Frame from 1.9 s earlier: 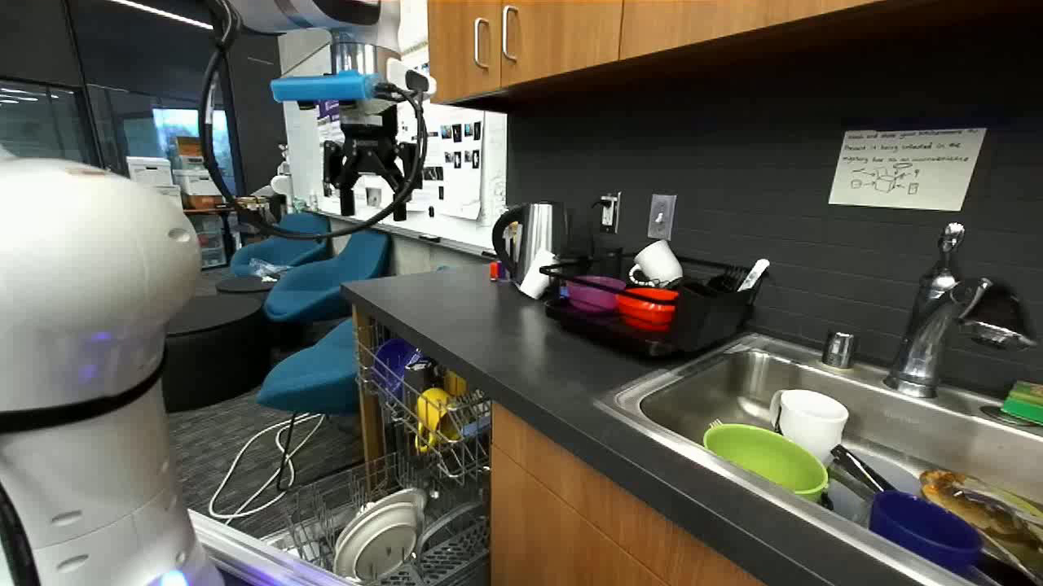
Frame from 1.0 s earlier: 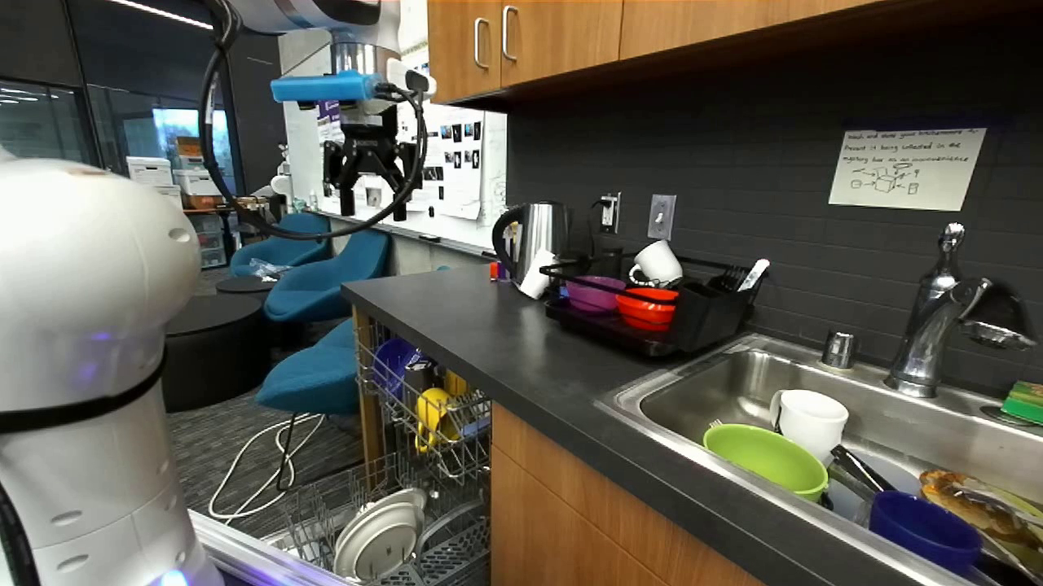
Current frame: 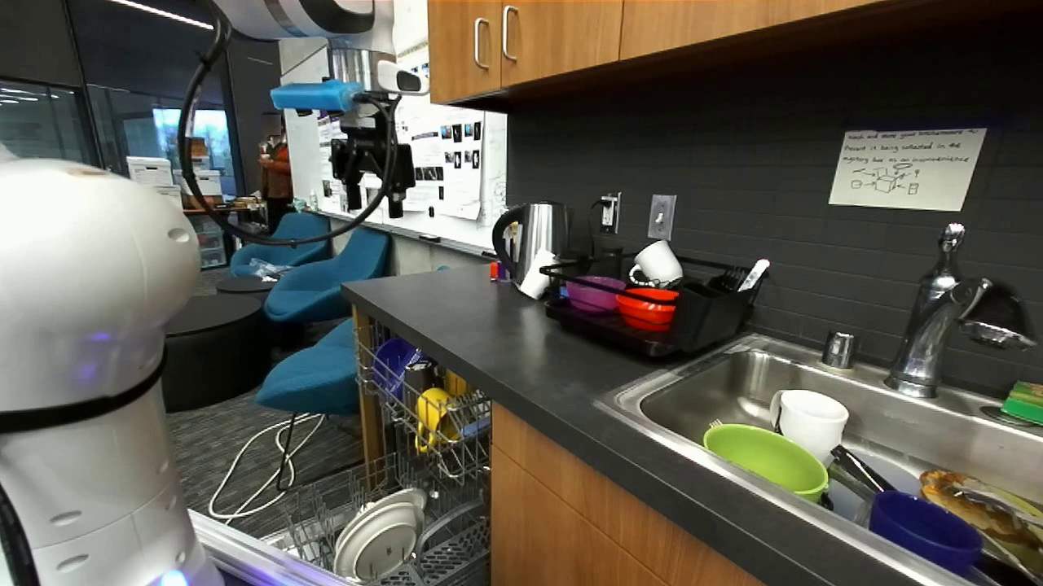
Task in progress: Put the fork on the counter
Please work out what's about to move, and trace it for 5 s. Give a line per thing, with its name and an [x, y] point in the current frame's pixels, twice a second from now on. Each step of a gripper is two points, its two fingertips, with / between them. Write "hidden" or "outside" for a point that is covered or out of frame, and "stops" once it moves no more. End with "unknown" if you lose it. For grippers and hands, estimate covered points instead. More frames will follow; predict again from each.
gripper: [396, 220]/[358, 212] [434, 222]/[405, 212] [465, 227]/[437, 214] [483, 236]/[454, 220] [483, 235]/[455, 220] [483, 235]/[455, 220] [483, 235]/[455, 220] [484, 236]/[455, 220] [526, 240]/[505, 220] [577, 245]/[564, 221] [613, 240]/[610, 210]

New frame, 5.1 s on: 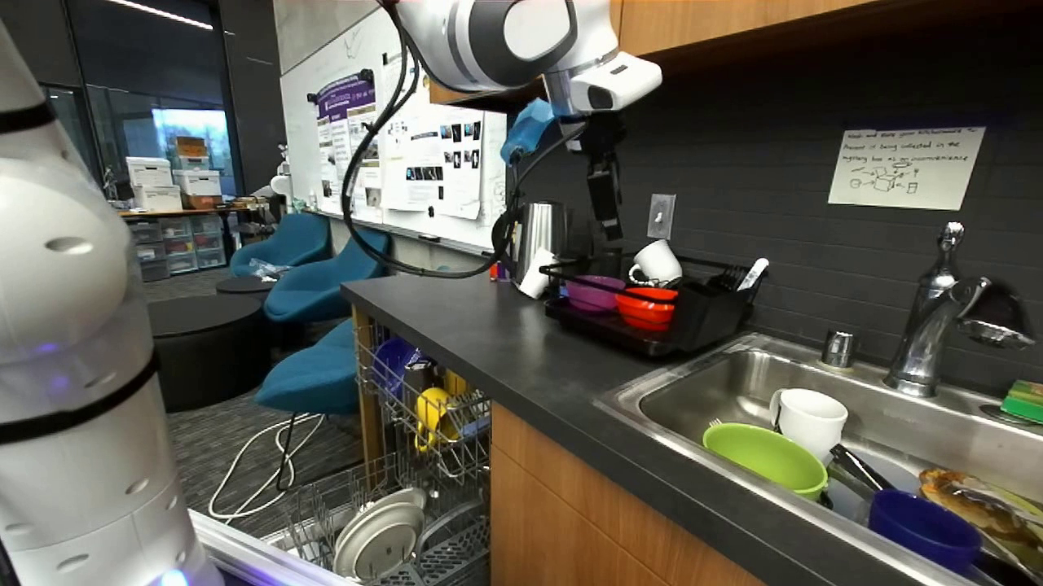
gripper: [616, 240]/[615, 210] [638, 242]/[653, 206] [642, 242]/[666, 206] [638, 246]/[664, 214] [652, 279]/[677, 249] [681, 269]/[705, 238] [693, 267]/[716, 236] [700, 284]/[724, 254] [713, 289]/[737, 260] [716, 289]/[734, 268] [724, 283]/[727, 278]

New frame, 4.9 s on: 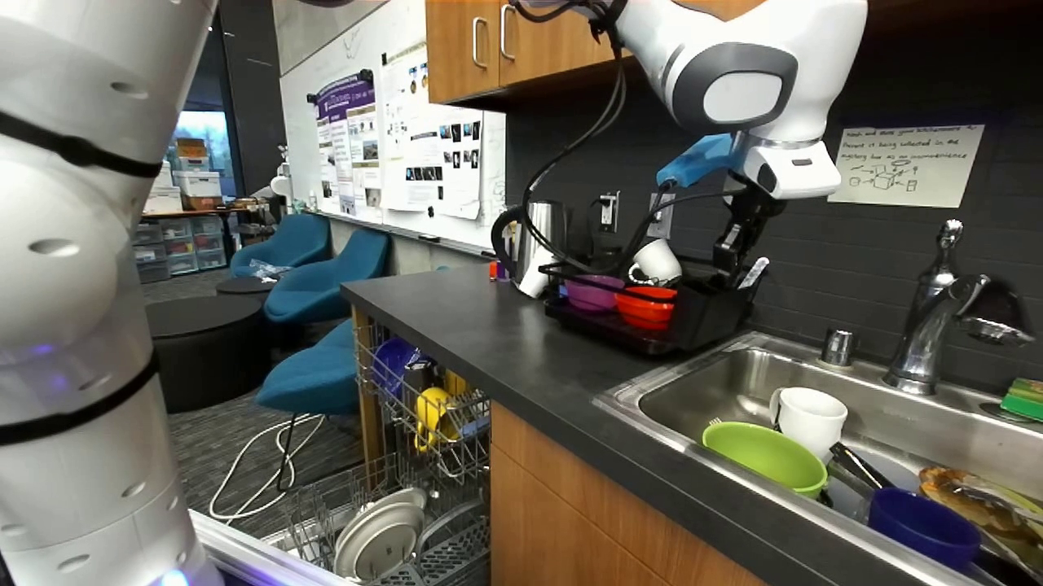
metal fork: [724, 296] [722, 296] [724, 290] [742, 233] [714, 187] [631, 196] [563, 210] [512, 227] [467, 252] [446, 256] [424, 246]
gripper: [721, 286]/[728, 277] [726, 278]/[727, 278] [728, 269]/[728, 268] [760, 206]/[761, 205] [717, 161]/[717, 160] [620, 176]/[620, 175] [572, 195]/[572, 195] [516, 213]/[516, 212] [478, 230]/[477, 229] [458, 233]/[457, 233] [428, 221]/[428, 220]

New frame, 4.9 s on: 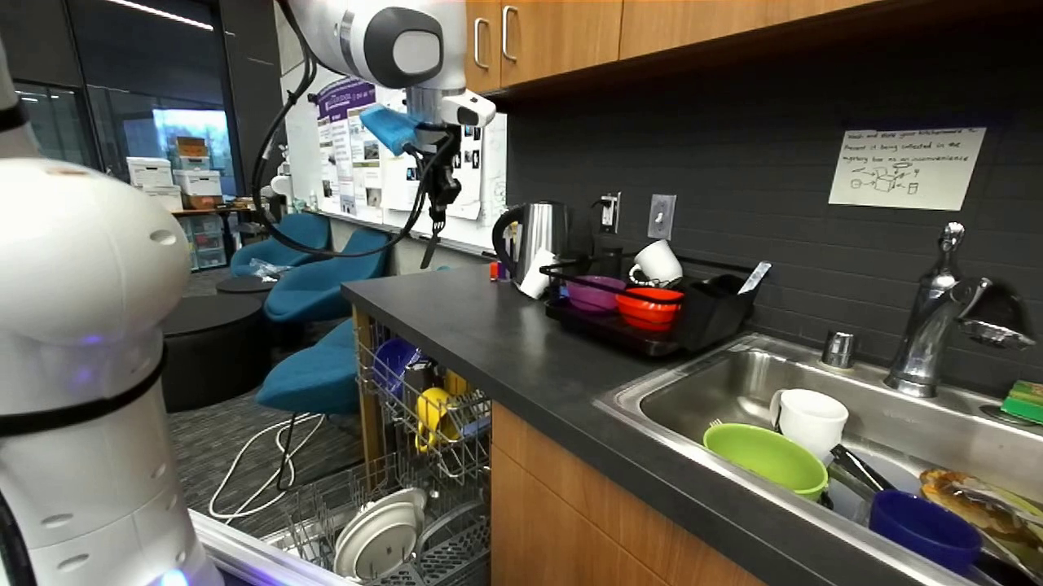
metal fork: [430, 246] [406, 246] [418, 256] [432, 268] [432, 291] [436, 299] [440, 306] [443, 317] stops
gripper: [439, 223]/[438, 222] [410, 220]/[410, 220] [414, 240]/[414, 240] [442, 248]/[441, 248] [443, 272]/[443, 272] [443, 271]/[443, 271] [452, 279]/[445, 271] [484, 282]/[467, 268] [469, 258]/[448, 242] [449, 226]/[413, 215] [446, 227]/[407, 216]

